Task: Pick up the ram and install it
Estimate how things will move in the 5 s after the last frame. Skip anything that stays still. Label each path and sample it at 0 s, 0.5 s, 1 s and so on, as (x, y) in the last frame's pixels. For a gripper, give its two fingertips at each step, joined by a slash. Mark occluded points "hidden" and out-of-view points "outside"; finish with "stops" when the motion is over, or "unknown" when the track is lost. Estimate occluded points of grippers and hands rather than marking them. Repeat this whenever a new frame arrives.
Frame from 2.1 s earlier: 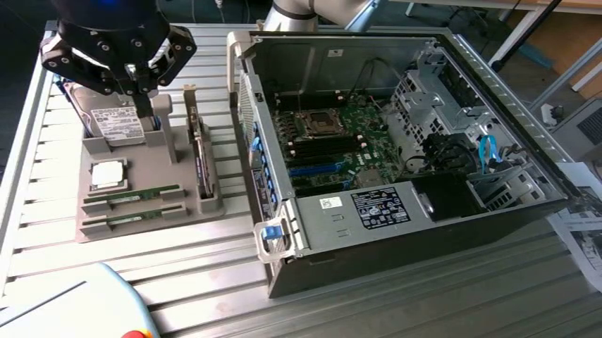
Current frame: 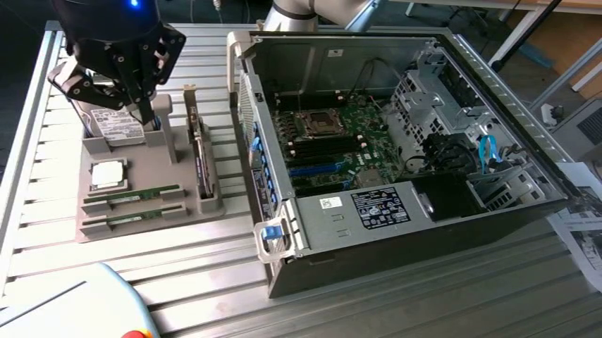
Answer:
black two-finger gripper: (144, 121)/(150, 117) (144, 121)/(149, 117) (145, 122)/(149, 117) (145, 123)/(148, 117) (145, 123)/(147, 117) (144, 124)/(146, 117) (142, 124)/(144, 118) (141, 125)/(142, 119) (140, 126)/(140, 119) (138, 130)/(138, 124) (134, 135)/(134, 129)

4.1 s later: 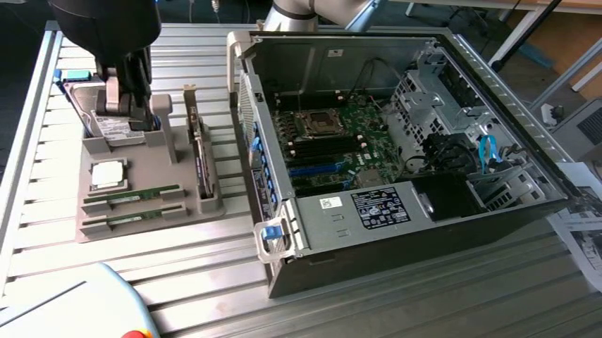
black two-finger gripper: (140, 126)/(140, 119) (137, 131)/(137, 125) (134, 136)/(134, 130) (131, 142)/(131, 135) (127, 147)/(127, 141) (123, 153)/(123, 146) (123, 158)/(123, 152) (124, 164)/(124, 157) (125, 169)/(125, 162) (127, 176)/(126, 170) (128, 183)/(128, 177)

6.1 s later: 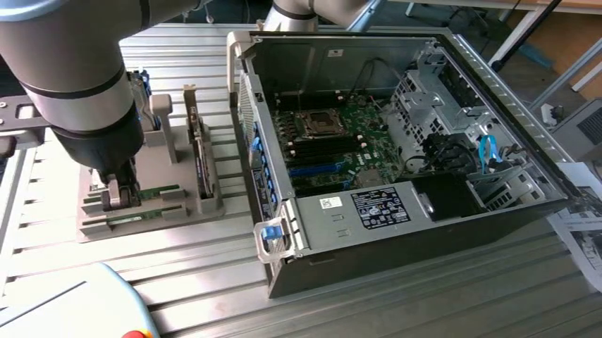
black two-finger gripper: (132, 199)/(131, 192) (133, 205)/(132, 199) (134, 211)/(133, 204) (135, 214)/(134, 207) (136, 216)/(135, 210) (137, 218)/(136, 212) (137, 217)/(136, 214) (137, 217)/(136, 214) (137, 216)/(136, 213) (136, 213)/(135, 210) (134, 208)/(133, 206)

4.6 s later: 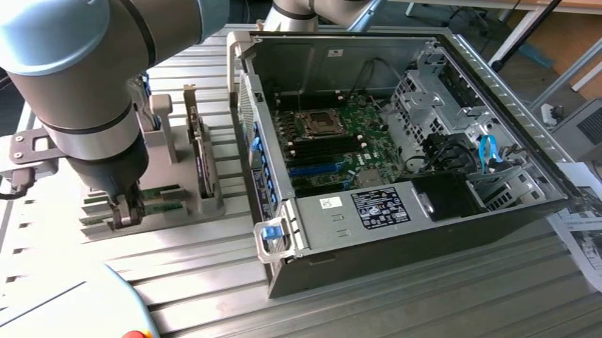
green RAM stick: (131, 212) (128, 209) (126, 205) (123, 200) (118, 194) (112, 185) (106, 177) (100, 168) (95, 160) (90, 151) (100, 148)
black two-finger gripper: (135, 212)/(134, 209) (133, 208)/(132, 205) (131, 204)/(130, 201) (128, 199)/(127, 196) (124, 193)/(123, 190) (119, 184)/(118, 181) (114, 176)/(113, 173) (108, 167)/(108, 164) (103, 159)/(103, 155) (99, 151)/(98, 147) (109, 148)/(108, 144)

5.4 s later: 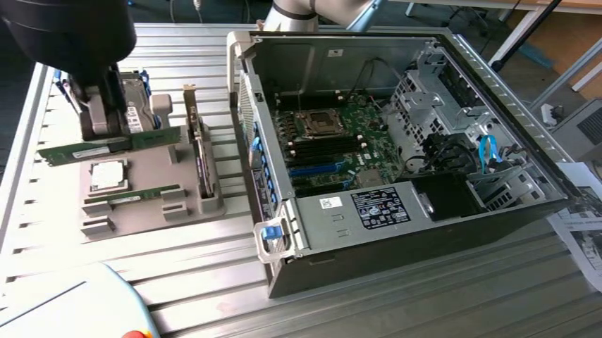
green RAM stick: (111, 146) (135, 144) (154, 143) (192, 140) (221, 138) (243, 136) (270, 133) (294, 131) (314, 130) (329, 128) (344, 127)
black two-finger gripper: (119, 146)/(119, 143) (144, 144)/(143, 141) (164, 143)/(163, 139) (201, 140)/(200, 137) (229, 138)/(228, 134) (250, 136)/(249, 132) (278, 133)/(277, 130) (301, 131)/(300, 128) (321, 130)/(320, 126) (336, 129)/(335, 125) (351, 128)/(349, 124)

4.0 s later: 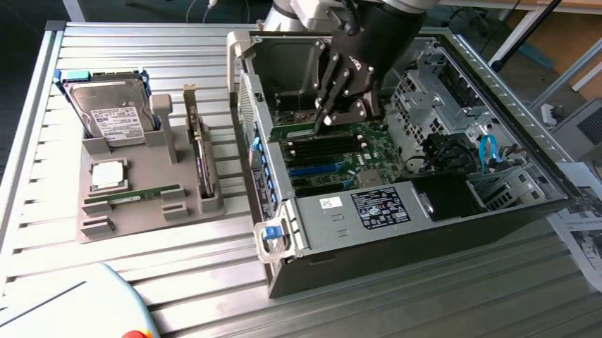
green RAM stick: (314, 130) (329, 128) (344, 127) (359, 126) (373, 125) (385, 121) (395, 115) (390, 105) (384, 93) stops
black two-finger gripper: (321, 130)/(320, 126) (336, 129)/(335, 125) (351, 128)/(349, 124) (366, 127)/(364, 123) (381, 126)/(379, 122) (392, 122)/(390, 118) (402, 116)/(400, 113) (397, 105)/(395, 102) (390, 93)/(388, 91) stops

